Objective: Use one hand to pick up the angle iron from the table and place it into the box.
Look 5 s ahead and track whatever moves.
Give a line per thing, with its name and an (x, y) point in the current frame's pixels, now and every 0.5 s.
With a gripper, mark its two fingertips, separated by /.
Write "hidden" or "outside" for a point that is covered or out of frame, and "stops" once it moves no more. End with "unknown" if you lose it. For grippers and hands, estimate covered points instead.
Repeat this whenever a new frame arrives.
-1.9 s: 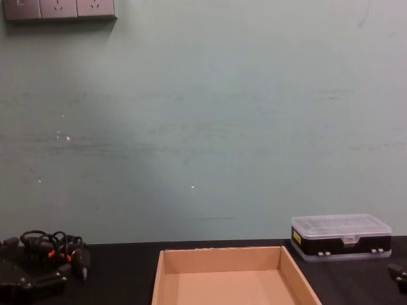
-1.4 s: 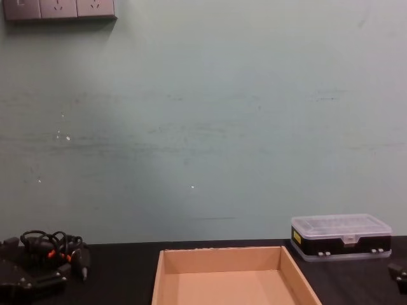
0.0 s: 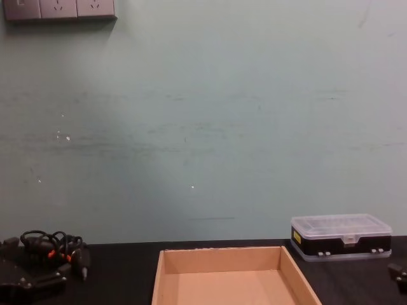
robot's right gripper: (394, 272)/outside (394, 269)/outside (395, 237)/outside (386, 275)/(402, 237) outside/(371, 302) outside outside outside outside outside outside

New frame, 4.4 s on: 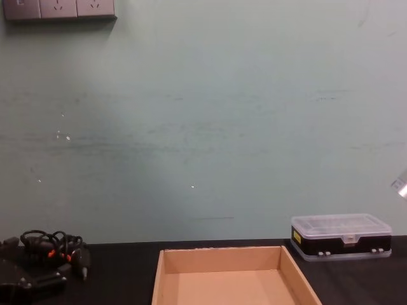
silver slotted angle iron: hidden hidden (314, 293) (301, 294) (289, 296) (279, 297) (279, 300) stops
robot's right gripper: outside outside (310, 284)/(312, 280) (288, 245)/(290, 242) (276, 269)/(279, 266) (271, 282)/(276, 275) (265, 272)/(282, 250) (277, 302)/(287, 256) outside outside outside

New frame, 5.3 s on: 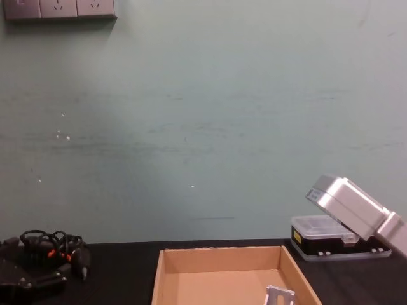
silver slotted angle iron: hidden hidden hidden hidden hidden (230, 268) (222, 288) (222, 297) (224, 302) stops
robot's right gripper: outside outside outside outside (245, 264)/(247, 259) (230, 257)/(233, 253) (221, 280)/(224, 275) (220, 288)/(223, 284) (218, 289)/(228, 275) (229, 267)/(251, 237) (222, 303)/(243, 261)

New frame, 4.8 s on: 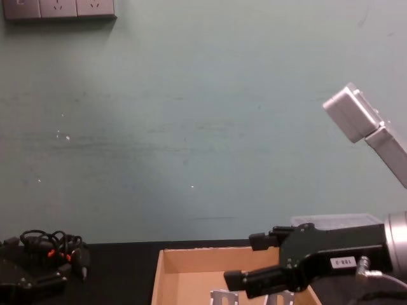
silver slotted angle iron: hidden hidden hidden hidden hidden hidden hidden hidden (229, 290) (264, 234) (254, 246)
robot's right gripper: (229, 282)/(252, 244) outside/(232, 295) outside outside outside outside outside outside outside/(218, 287) (243, 222)/(259, 211) (228, 242)/(243, 233)

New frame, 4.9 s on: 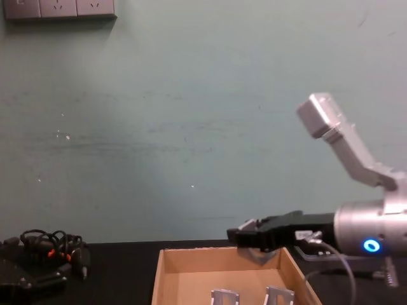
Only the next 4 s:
silver slotted angle iron: (256, 243) (246, 259) (244, 271) (243, 277) (242, 282) (240, 287) stops
robot's right gripper: (231, 237)/(247, 228) (219, 258)/(235, 249) (219, 265)/(234, 255) (214, 271)/(238, 254) (221, 239)/(255, 218) (280, 230)/(320, 205) (326, 252)/(367, 223) stops

